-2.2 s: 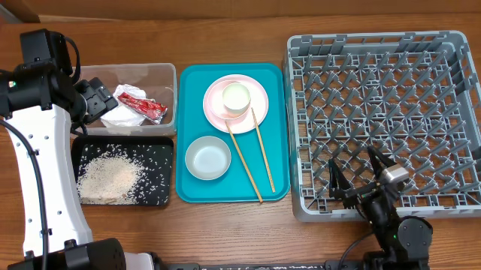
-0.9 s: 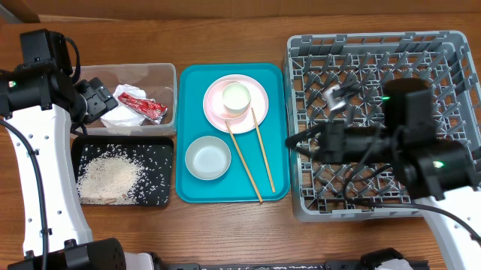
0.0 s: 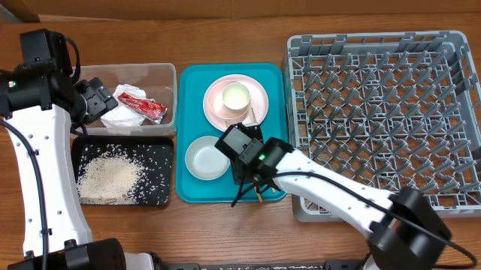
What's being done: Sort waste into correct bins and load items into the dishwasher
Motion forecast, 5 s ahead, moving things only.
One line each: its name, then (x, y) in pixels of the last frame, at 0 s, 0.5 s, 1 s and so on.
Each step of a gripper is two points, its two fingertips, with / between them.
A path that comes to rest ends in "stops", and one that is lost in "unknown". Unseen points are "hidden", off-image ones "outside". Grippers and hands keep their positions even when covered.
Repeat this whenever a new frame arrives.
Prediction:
wooden chopstick: (243, 161) (243, 161) (243, 161) (246, 162) (262, 147) (291, 121) (310, 111) (306, 122) (300, 128) stops
robot's right gripper: (247, 169)/(253, 167) (246, 170)/(253, 168) (247, 174)/(255, 172) (251, 182)/(257, 180) (251, 166)/(251, 166) (308, 136)/(308, 136) (314, 131)/(315, 131) (308, 141)/(311, 141) (302, 138)/(308, 138) (263, 139)/(271, 138) (247, 150)/(257, 147)

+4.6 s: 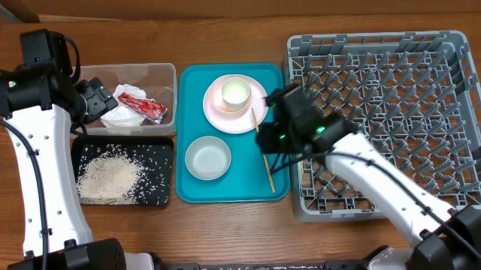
wooden chopstick: (263, 150) (263, 150) (263, 150) (263, 150) (263, 150) (262, 151) (261, 151) (283, 138) (305, 124) (310, 125) (310, 129)
robot's right gripper: (256, 142)/(266, 140) (248, 149)/(258, 146) (252, 152)/(262, 149) (251, 151)/(262, 148) (258, 150)/(269, 147) (257, 151)/(269, 148) (262, 155)/(263, 154) (258, 142)/(259, 142) (308, 124)/(309, 124) (313, 124)/(315, 124) (313, 125)/(316, 125)

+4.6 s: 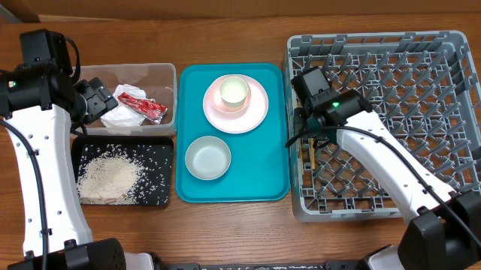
wooden chopstick: (310, 126) (310, 130) (310, 134) stops
robot's right gripper: (313, 125)/(315, 125) (312, 125)/(317, 124) (312, 123)/(319, 122) (307, 59)/(324, 56) (265, 38)/(281, 34) (221, 88)/(233, 83) (229, 101)/(237, 97) (225, 92)/(233, 89) (213, 95)/(221, 91) (217, 100)/(225, 96) (224, 107)/(230, 104)

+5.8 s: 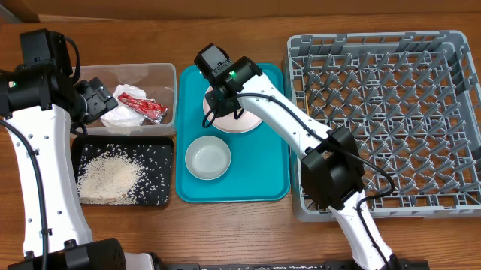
white cup: hidden hidden (313, 42) (307, 62) (297, 68) (292, 66) (292, 67) (292, 67) (301, 65) (307, 68) (307, 78)
robot's right gripper: (225, 104)/(229, 102) (228, 92)/(228, 92) (309, 39)/(309, 39) (308, 64)/(308, 64) (301, 69)/(301, 69) (299, 64)/(299, 64) (299, 66)/(299, 66) (297, 70)/(297, 70) (304, 79)/(305, 79) (315, 84)/(317, 84) (331, 86)/(333, 87)

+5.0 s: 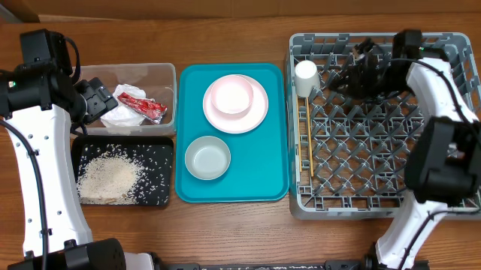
small pink bowl: (232, 95) (232, 95) (232, 95) (232, 95) (232, 95) (232, 101) (239, 121) (242, 124) hidden (242, 124) (242, 124)
pale pink plate: (235, 103) (235, 103) (235, 103) (235, 103) (235, 103) (237, 110) (245, 127) stops
robot's right gripper: (331, 86)/(333, 87) (311, 94)/(315, 93) (240, 109)/(245, 107) (235, 121)/(235, 121) (233, 127)/(233, 127) (246, 136)/(247, 136) (257, 154)/(257, 154) (239, 136)/(246, 134) (219, 131)/(230, 127) (218, 132)/(228, 128) (222, 129)/(230, 126)

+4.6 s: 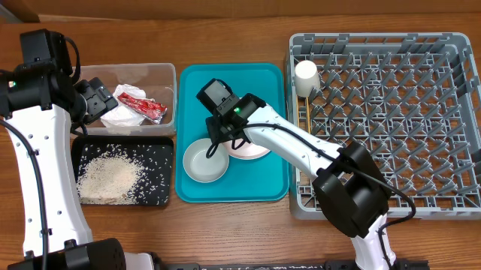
small pink bowl: (242, 124) (242, 124) (248, 106) (254, 89) (306, 78) (312, 92) (312, 103) (314, 106) (325, 108) (327, 113) (318, 110)
robot's right gripper: (218, 131)/(229, 128) (224, 130)/(229, 128) (228, 130)/(228, 130) (239, 85)/(239, 85) (311, 73)/(311, 73) (322, 91)/(322, 91) (320, 98)/(320, 98) (319, 103)/(319, 103) (338, 100)/(338, 100) (337, 101)/(337, 102) (325, 94)/(325, 94)

